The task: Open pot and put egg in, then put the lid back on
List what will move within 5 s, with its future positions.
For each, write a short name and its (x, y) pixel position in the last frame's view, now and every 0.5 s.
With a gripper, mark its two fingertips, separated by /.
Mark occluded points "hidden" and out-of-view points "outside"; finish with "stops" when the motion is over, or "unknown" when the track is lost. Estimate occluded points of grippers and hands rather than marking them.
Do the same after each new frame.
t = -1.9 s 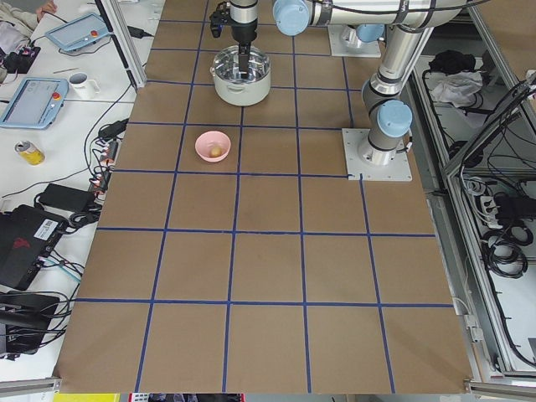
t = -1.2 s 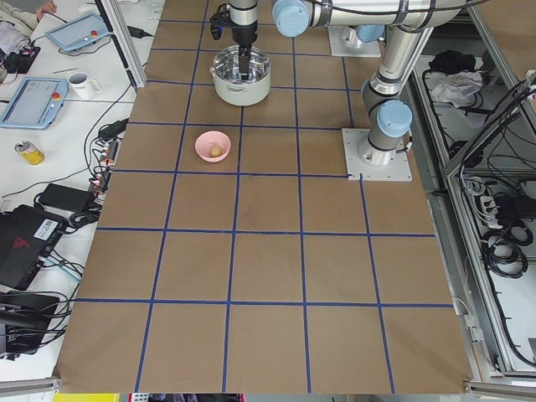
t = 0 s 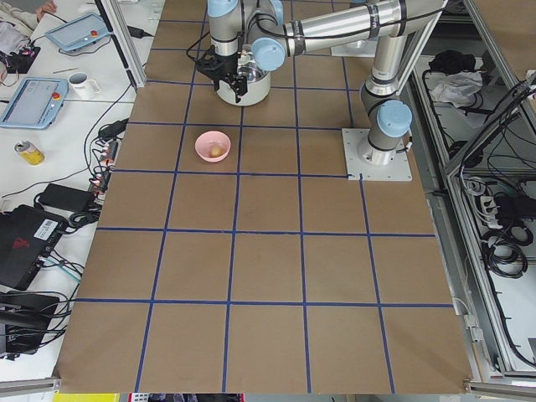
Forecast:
glass pot lid: (241, 64) (241, 52) (240, 51) (246, 38) (256, 12) (258, 2) stops
robot's left gripper: (237, 102)/(218, 92) (239, 116)/(216, 113) (232, 125)/(208, 126) (226, 135)/(204, 136) (224, 142)/(204, 143) (224, 146)/(206, 147) (225, 148)/(207, 150) (226, 149)/(208, 151) (225, 150)/(210, 152) (221, 151)/(210, 152) (220, 150)/(210, 151)
robot's right gripper: (236, 58)/(238, 45) (236, 61)/(238, 49) (237, 60)/(238, 53) (240, 46)/(241, 39) (250, 6)/outside outside stops

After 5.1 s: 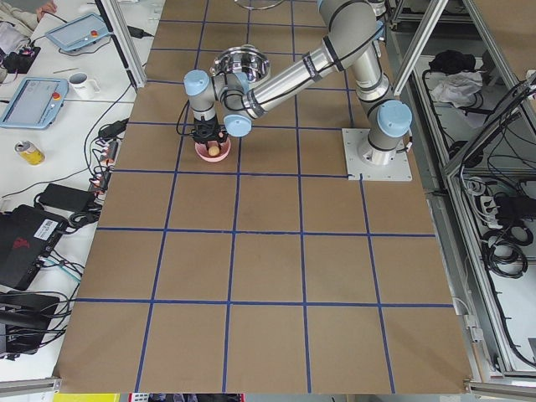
brown egg: (214, 151) (211, 135) (212, 109) (219, 85) (231, 71) (239, 63) (242, 69) (244, 74) stops
robot's left gripper: (220, 149)/(209, 150) (217, 140)/(206, 140) (216, 108)/(205, 107) (226, 75)/(215, 73) (238, 61)/(228, 60) (243, 64)/(233, 63) (246, 74)/(236, 73) (249, 74)/(239, 74) (250, 75)/(240, 75) (250, 75)/(240, 74) (249, 69)/(236, 67)

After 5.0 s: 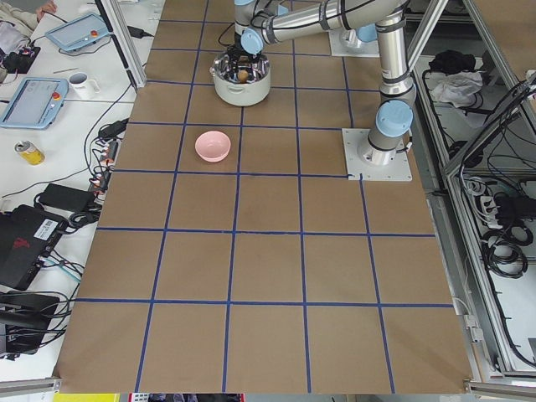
glass pot lid: hidden hidden hidden hidden (239, 52) (240, 54) (242, 58) (243, 61) stops
robot's left gripper: (249, 69)/(237, 68) (246, 61)/(232, 56) (236, 68)/(221, 60) (226, 82)/(214, 68) (228, 79)/(222, 62) (234, 74)/(229, 55) (235, 78)/(236, 61) (238, 79)/(241, 63) stops
robot's right gripper: outside outside outside (239, 6)/(241, 0) (232, 36)/(233, 30) (236, 52)/(238, 45) (238, 55)/(239, 49) (238, 57)/(239, 50) stops

